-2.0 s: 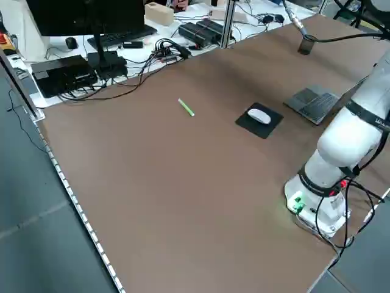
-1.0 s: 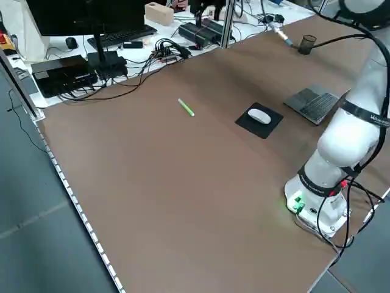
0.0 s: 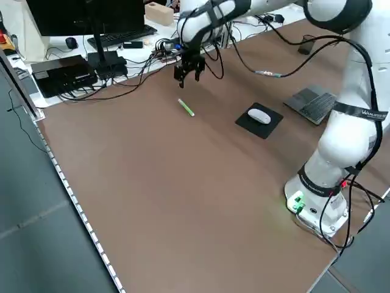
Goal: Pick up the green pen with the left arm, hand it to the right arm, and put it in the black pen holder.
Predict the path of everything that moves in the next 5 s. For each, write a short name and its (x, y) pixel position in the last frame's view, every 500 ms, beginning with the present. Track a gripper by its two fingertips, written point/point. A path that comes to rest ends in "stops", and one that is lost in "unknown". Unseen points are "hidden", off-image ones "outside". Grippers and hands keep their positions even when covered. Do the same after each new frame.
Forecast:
green pen: (186, 107) (186, 107) (186, 107) (186, 107) (185, 107) (193, 93) (206, 70) (219, 46) (244, 32) (271, 20) (289, 11)
left gripper: (182, 87)/(197, 81) (183, 98)/(197, 93) (185, 110)/(197, 105) (187, 114)/(196, 110) (190, 114)/(194, 112) (197, 100)/(200, 99) (207, 76)/(211, 75) (218, 52)/(221, 52) (241, 38)/(245, 38) (268, 27)/(271, 27) (286, 18)/(289, 19)

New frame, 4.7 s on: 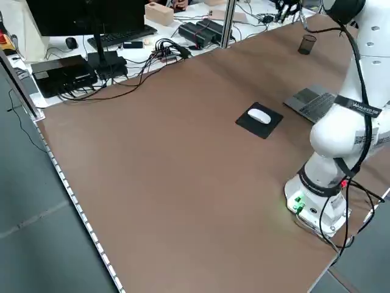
green pen: (282, 15) (294, 8) (300, 4) (300, 2) (301, 2) (301, 2) (301, 2) (301, 2) hidden hidden hidden
left gripper: (278, 22)/(282, 23) (291, 15)/(294, 16) (298, 11)/(301, 12) (296, 9)/(300, 11) (295, 9)/(299, 10) (295, 8)/(299, 10) (294, 8)/(299, 9) (294, 7)/(299, 9) (294, 6)/(300, 7) stops

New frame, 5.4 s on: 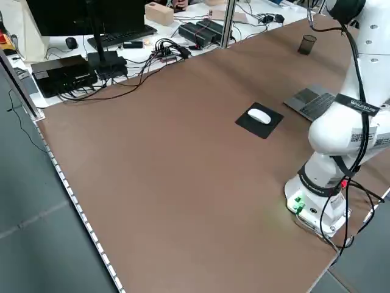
green pen: hidden hidden hidden hidden hidden (318, 5) (314, 13) (311, 19) (308, 26) (306, 32) (305, 38)
right gripper: outside outside outside outside outside outside (312, 6)/(315, 7) (309, 12)/(312, 14) (306, 19)/(308, 20) (304, 23)/(307, 25) (304, 25)/(307, 27)

